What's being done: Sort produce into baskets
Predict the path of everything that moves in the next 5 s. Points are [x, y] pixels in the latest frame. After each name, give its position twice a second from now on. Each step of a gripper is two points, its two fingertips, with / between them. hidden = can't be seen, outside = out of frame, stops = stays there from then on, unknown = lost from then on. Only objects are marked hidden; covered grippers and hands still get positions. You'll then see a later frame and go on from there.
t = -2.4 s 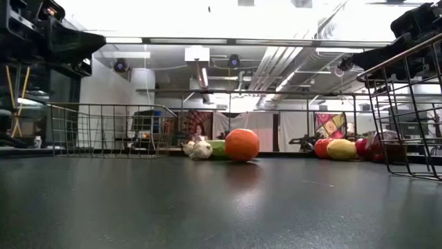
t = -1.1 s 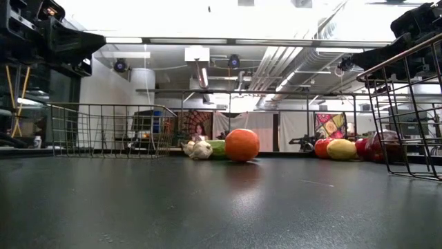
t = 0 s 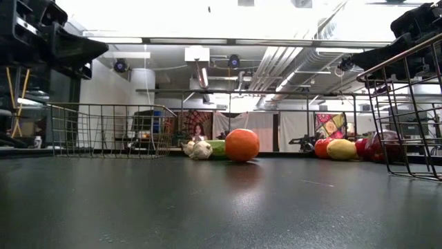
left gripper: [108, 46]/[108, 48] [111, 51]/[110, 54] stops

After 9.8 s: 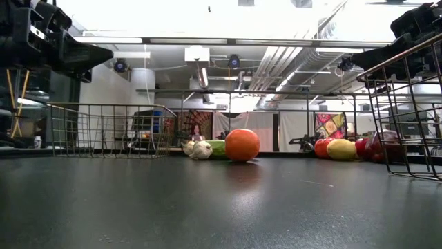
right gripper: [352, 58]/[353, 61] [352, 58]/[353, 61] [352, 58]/[353, 61] [352, 58]/[353, 61] [352, 58]/[353, 61] [350, 57]/[357, 60] [346, 68]/[360, 70] [341, 88]/[360, 85] [340, 106]/[363, 101] [353, 121]/[379, 117] [366, 135]/[395, 133]

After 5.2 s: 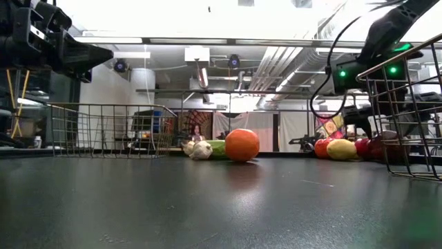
red onion: [387, 147] [387, 147] [383, 147] [385, 146] [387, 146] [386, 147] [386, 147] [390, 147] [398, 146] [354, 107] [351, 41]
right gripper: [371, 141]/[402, 139] [372, 141]/[403, 139] [364, 143]/[393, 141] [359, 143]/[389, 141] [357, 141]/[385, 139] [359, 140]/[382, 141] [366, 143]/[383, 149] [377, 145]/[391, 154] [391, 148]/[405, 157] [350, 109]/[355, 116] [346, 38]/[353, 32]

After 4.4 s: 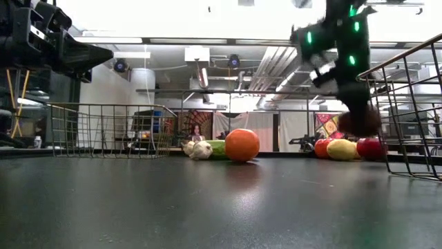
red onion: [360, 122] [330, 49] [432, 8] [435, 12] hidden hidden hidden hidden hidden hidden hidden
right gripper: [356, 124]/[360, 135] [327, 46]/[331, 39] [423, 7]/[441, 1] [425, 8]/[441, 3] outside outside outside [277, 14]/[293, 65] [254, 50]/[279, 72] [240, 106]/[270, 115] [232, 125]/[264, 133]

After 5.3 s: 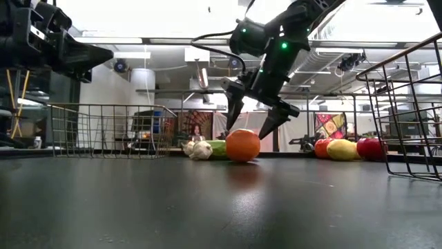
right gripper: [227, 131]/[260, 139] [227, 154]/[260, 160] [224, 145]/[256, 154] [217, 118]/[248, 123] [202, 99]/[229, 107] [204, 103]/[229, 109] [226, 114]/[251, 111] [229, 122]/[255, 121] [226, 136]/[254, 135] [224, 149]/[253, 146] [229, 151]/[258, 145]

